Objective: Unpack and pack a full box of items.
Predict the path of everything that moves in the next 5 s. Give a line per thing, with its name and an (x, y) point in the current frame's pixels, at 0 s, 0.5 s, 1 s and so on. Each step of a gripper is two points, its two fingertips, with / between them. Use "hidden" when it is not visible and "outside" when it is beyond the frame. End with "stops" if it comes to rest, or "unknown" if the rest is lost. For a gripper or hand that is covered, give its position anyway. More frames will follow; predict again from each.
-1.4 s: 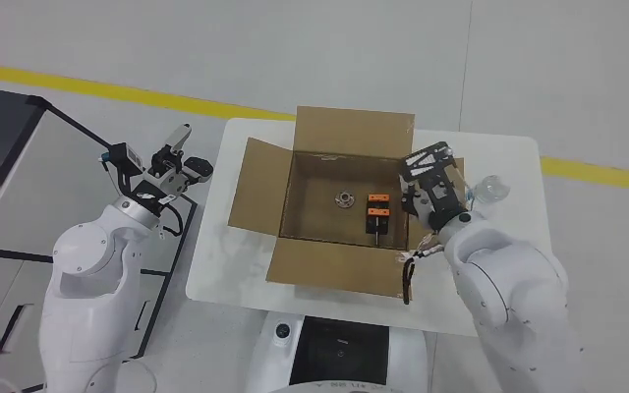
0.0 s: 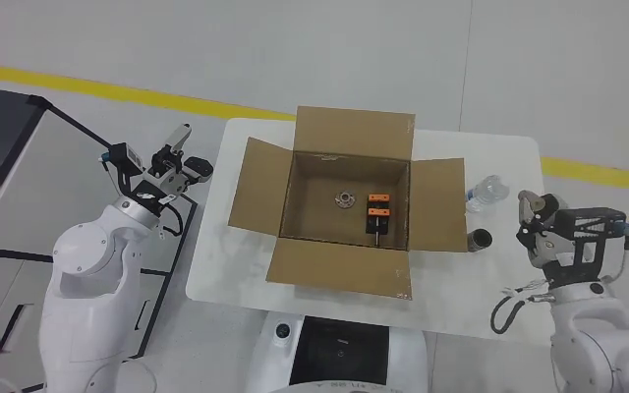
small flat metal plate: (531, 201) (520, 220) (508, 239) (497, 257) (488, 254) (483, 252) (485, 252) (485, 252) hidden hidden hidden
robot's right gripper: (523, 198)/(532, 197) (538, 250)/(547, 250) (514, 251)/(521, 251) (493, 253)/(500, 253) (486, 258)/(493, 258) (481, 253)/(487, 252) (474, 256)/(498, 255) (486, 253)/(515, 250) (489, 202)/(519, 189) (391, 182)/(436, 159) (337, 214)/(373, 172)

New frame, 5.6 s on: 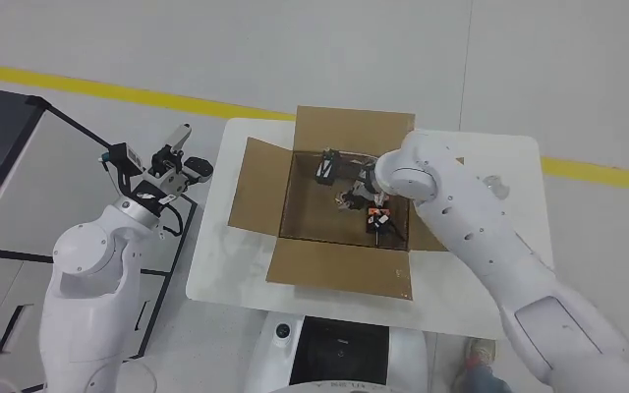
robot's right gripper: (339, 214)/(356, 168) (344, 216)/(357, 180) (342, 209)/(350, 189) (339, 211)/(347, 191) (333, 216)/(340, 196) (332, 208)/(341, 187) (330, 215)/(344, 176) (330, 215)/(344, 176) (336, 215)/(342, 193) (339, 215)/(344, 194) (342, 216)/(347, 197)

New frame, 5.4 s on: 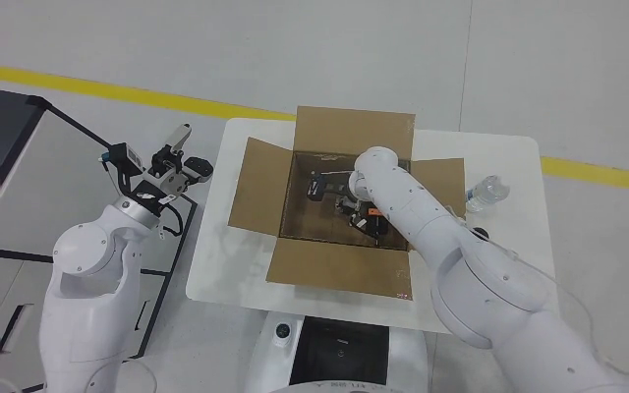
round metal flange: (343, 202) (343, 205) (342, 208) (342, 207) (341, 206) (336, 195) (324, 184) (318, 183) hidden hidden (377, 203)
robot's right gripper: (340, 214)/(345, 197) (342, 211)/(344, 204) (340, 218)/(344, 201) (339, 217)/(342, 205) (340, 218)/(342, 208) (333, 201)/(335, 191) (317, 183)/(318, 172) (316, 187)/(318, 175) (325, 190)/(327, 178) (377, 185)/(383, 172) (390, 182)/(390, 182)

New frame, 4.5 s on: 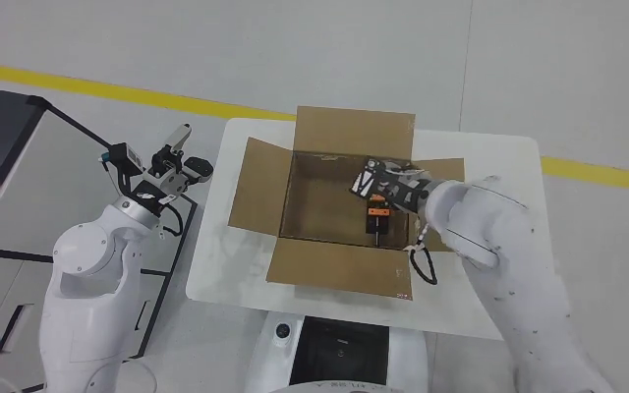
robot's right gripper: (377, 185)/(383, 172) (390, 182)/(390, 182) (438, 192)/(439, 191) (406, 189)/(406, 188) (381, 196)/(389, 177) (360, 211)/(363, 200) (365, 216)/(370, 194) (367, 214)/(370, 199) (363, 204)/(365, 195) (362, 202)/(362, 201) (365, 212)/(369, 197)

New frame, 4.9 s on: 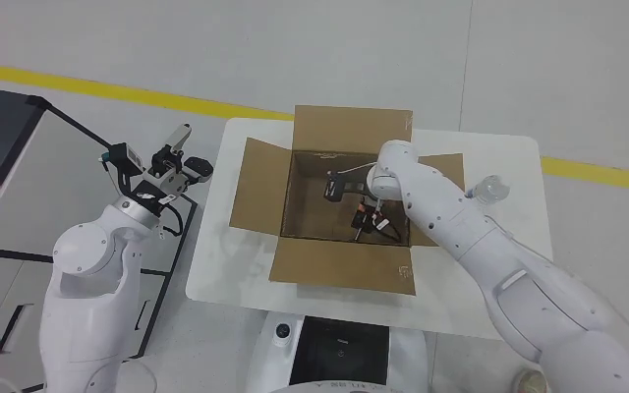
round metal flange: hidden hidden hidden hidden (394, 197) (412, 200) (447, 205) (481, 209) (491, 222) (484, 241) (477, 260)
robot's right gripper: (364, 210)/(368, 196) (370, 206)/(370, 203) (366, 199)/(366, 198) (371, 194)/(372, 193) (396, 200)/(397, 199) (391, 201)/(392, 199) (417, 185)/(417, 184) (479, 201)/(480, 199) (487, 241)/(487, 240) (490, 268)/(491, 267) (476, 271)/(477, 270)

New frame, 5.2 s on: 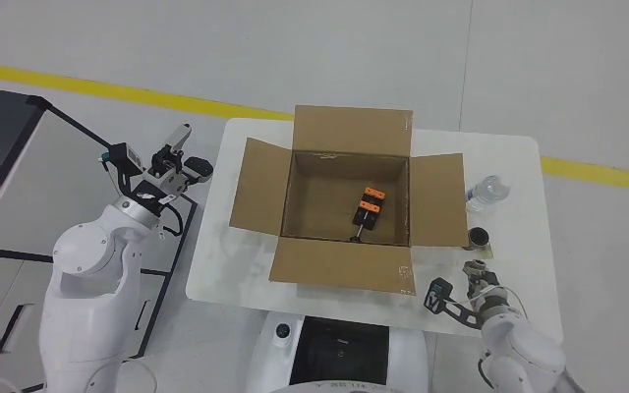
robot's right gripper: (472, 272)/(472, 271) (468, 278)/(468, 276) (463, 277)/(463, 276) (463, 277)/(464, 276) (457, 276)/(458, 272) (472, 257)/(474, 253) (495, 216)/(506, 205) (394, 188)/(405, 163) (385, 200)/(395, 173) (346, 203)/(349, 184) (358, 199)/(364, 179)

